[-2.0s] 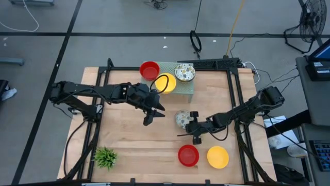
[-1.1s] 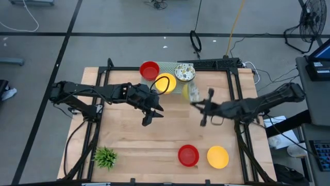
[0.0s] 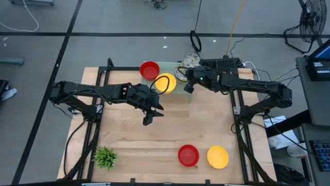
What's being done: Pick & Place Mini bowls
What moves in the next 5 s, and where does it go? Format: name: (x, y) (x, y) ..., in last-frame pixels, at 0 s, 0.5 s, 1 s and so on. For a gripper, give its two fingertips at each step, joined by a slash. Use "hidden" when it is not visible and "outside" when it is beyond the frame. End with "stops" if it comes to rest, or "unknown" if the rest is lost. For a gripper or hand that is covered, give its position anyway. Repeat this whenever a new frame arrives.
floral patterned bowl: (192, 62) (188, 66) (186, 69) stops
robot's right gripper: (186, 72)/(186, 72) (183, 76)/(183, 76) (181, 78)/(182, 78) (182, 79)/(182, 79) (180, 78)/(182, 75) (187, 118)/(186, 114) (197, 152)/(197, 149) (199, 163)/(200, 161) (192, 164)/(193, 161) (188, 152)/(188, 148) (205, 164)/(208, 161)

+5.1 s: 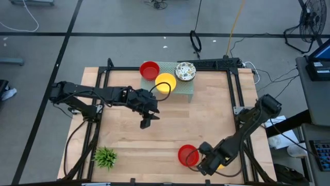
yellow bowl: (217, 158) (215, 158) (213, 149) (211, 125) (189, 94) (175, 75) (168, 75) (168, 79) (168, 82) stops
robot's left gripper: (160, 113)/(159, 118) (160, 115)/(159, 120) (160, 115)/(159, 120) (159, 115)/(159, 120) (159, 115)/(159, 121) (158, 123)/(158, 129) (156, 128)/(155, 134) stops
robot's right gripper: (206, 165)/(209, 162) (208, 164)/(211, 161) (209, 157)/(209, 156) (212, 135)/(212, 135) (187, 103)/(187, 103) (172, 85)/(172, 85) (167, 85)/(167, 85) (168, 90)/(168, 90) (167, 90)/(167, 89) (167, 89)/(168, 83) (175, 125)/(173, 121)

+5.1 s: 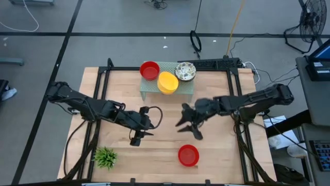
red bowl: (188, 156) (188, 156) (188, 156) (188, 156) (188, 156) (188, 156) (187, 154) (179, 146) (171, 138) (162, 130) (159, 126)
robot's left gripper: (155, 128)/(154, 134) (167, 136)/(165, 142) (177, 150)/(173, 157) (175, 155)/(169, 162) (172, 160)/(166, 168) (169, 166)/(163, 174) (168, 167)/(162, 175) (168, 167)/(162, 175) (166, 157)/(162, 167) (156, 135)/(155, 146) (150, 129)/(150, 139)
robot's right gripper: (177, 130)/(175, 126) (191, 146)/(190, 142) (192, 155)/(191, 151) (193, 159)/(192, 154) (190, 157)/(189, 152) (188, 146)/(187, 142) (188, 146)/(188, 142) (188, 145)/(188, 144) (176, 134)/(176, 134) (161, 121)/(161, 120) (157, 114)/(158, 114)

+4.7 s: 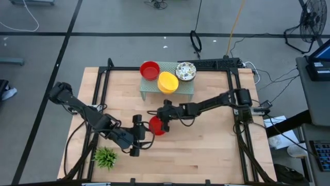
red bowl: (158, 126) (159, 127) (158, 126) (159, 126) (159, 126) (159, 126) (158, 128) (158, 130) (157, 128) (148, 81) (145, 59)
robot's left gripper: (152, 131)/(152, 142) (150, 128)/(150, 138) (150, 128)/(150, 138) (148, 122)/(150, 131) (150, 115)/(153, 123) (151, 114)/(154, 121) (152, 115)/(155, 122) (155, 122)/(155, 122) (156, 118)/(156, 118) (143, 74)/(143, 74) (138, 55)/(138, 55)
robot's right gripper: (157, 117)/(157, 117) (159, 118)/(159, 117) (159, 118)/(159, 116) (172, 124)/(172, 119) (191, 118)/(191, 112) (199, 118)/(199, 113) (201, 119)/(200, 115) (203, 123)/(202, 119) (202, 120)/(201, 116) stops

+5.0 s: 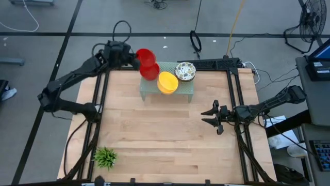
red bowl: (145, 59) (145, 63) (146, 67) (147, 69) (147, 72) stops
robot's left gripper: (138, 55)/(138, 55) (142, 58)/(142, 59) (140, 63)/(140, 63) (140, 63)/(141, 64) (140, 63)/(142, 64) (141, 52)/(145, 55) (117, 62)/(120, 65) (111, 78)/(114, 80) (124, 80)/(125, 82) stops

